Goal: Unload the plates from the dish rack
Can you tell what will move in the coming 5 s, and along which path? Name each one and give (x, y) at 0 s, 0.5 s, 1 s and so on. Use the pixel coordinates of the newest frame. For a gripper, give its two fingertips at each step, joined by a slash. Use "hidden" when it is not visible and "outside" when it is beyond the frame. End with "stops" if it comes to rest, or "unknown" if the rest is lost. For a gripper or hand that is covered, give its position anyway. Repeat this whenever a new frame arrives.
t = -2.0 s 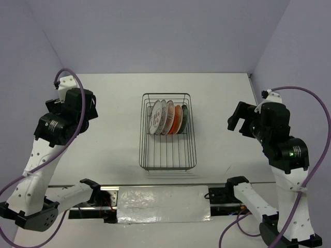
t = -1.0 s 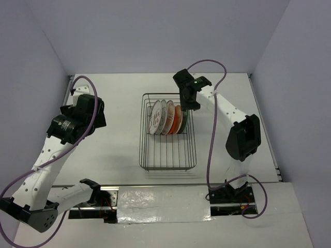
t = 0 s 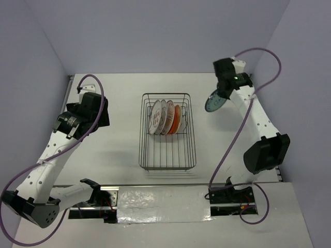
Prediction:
small blue-green patterned plate: (216, 100) (216, 110) (213, 109) (213, 109) (213, 109) (213, 109) (213, 109) hidden hidden hidden hidden
small cream plate: (178, 119) (178, 119) (178, 119) (178, 119) (188, 114) (219, 102) (213, 107) (213, 107) hidden (213, 107) (213, 107)
small orange plate: (173, 120) (173, 120) (173, 120) (173, 120) (173, 120) (173, 120) (173, 120) (173, 120) (173, 120) (172, 120) (178, 113)
robot's left gripper: (80, 122)/(101, 119) (86, 121)/(107, 119) (90, 119)/(110, 117) (90, 124)/(110, 122) (89, 124)/(109, 122) (92, 124)/(112, 123) (93, 125)/(113, 124) (95, 121)/(115, 121) (95, 123)/(114, 123) stops
robot's right gripper: (229, 96)/(229, 96) (222, 107)/(231, 115) (179, 98)/(188, 99) (181, 112)/(186, 112) (190, 102)/(190, 102) (234, 104)/(234, 105) (218, 107)/(227, 114) (187, 100)/(197, 102) (180, 112)/(186, 113) (173, 116)/(180, 116) (181, 114)/(183, 114)

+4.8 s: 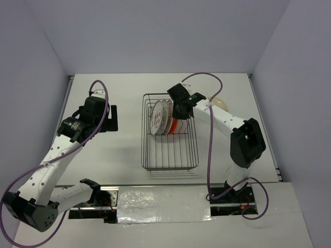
small orange plate: (173, 120) (186, 99) (213, 96) (213, 104) stops
white plate with orange sunburst: (168, 118) (171, 117) (171, 117) (171, 117) (173, 114) (175, 110) (178, 104) (171, 92) (160, 87) (130, 105) (110, 116)
robot's left gripper: (94, 124)/(114, 124) (94, 124)/(114, 124) (96, 124)/(116, 124) (101, 124)/(120, 124) (103, 115)/(122, 113) (100, 119)/(120, 118) (101, 119)/(120, 118) (134, 92)/(149, 91) (146, 87)/(146, 87) (101, 121)/(101, 121) (92, 132)/(103, 120)
robot's right gripper: (177, 117)/(179, 117) (195, 95)/(196, 95) (226, 99)/(227, 99) (217, 107)/(226, 114) (185, 95)/(195, 98) (174, 111)/(181, 111) (186, 100)/(186, 100) (204, 88)/(205, 88) (171, 88)/(180, 90) (172, 95)/(184, 95) (171, 109)/(178, 109)

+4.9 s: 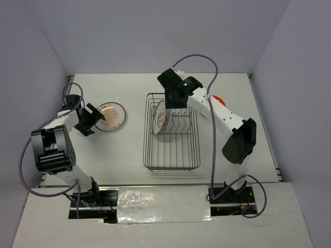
white plate with dark rim and grey motif: (165, 117) (173, 103) (177, 93) (167, 91) (131, 105) (110, 115) stops
white plate with red characters: (159, 117) (162, 118) (163, 118) (163, 118) (163, 118) (163, 118) (162, 115) (160, 109) (158, 103) (127, 105) (106, 113)
wire dish rack: (171, 132) (175, 132) (177, 132) (177, 132) (177, 132) (177, 132) (178, 132) (181, 132) (184, 131) stops
robot's left gripper: (94, 131)/(104, 119) (87, 106)/(102, 97) (113, 92)/(127, 87) (139, 89)/(145, 87) (112, 105)/(112, 105) (96, 124)/(103, 114) (85, 120)/(97, 108) (119, 98)/(132, 95) (137, 100)/(144, 98) (111, 102)/(111, 102) (90, 123)/(100, 111)
robot's right gripper: (171, 107)/(179, 107) (177, 110)/(177, 110) (211, 81)/(211, 81) (173, 85)/(173, 85) (167, 84)/(185, 86) (164, 101)/(182, 100) (169, 113)/(170, 113) (186, 95)/(186, 95) (169, 96)/(170, 96) (173, 91)/(189, 96) (191, 101)/(209, 103)

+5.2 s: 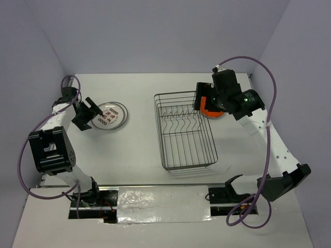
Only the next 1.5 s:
robot's left gripper: (91, 127)/(103, 115) (74, 116)/(92, 107) (64, 138)/(84, 128) (59, 130)/(79, 119)
robot's right gripper: (195, 105)/(215, 107) (228, 111)/(250, 115) (250, 127)/(273, 133) (249, 128)/(272, 133)

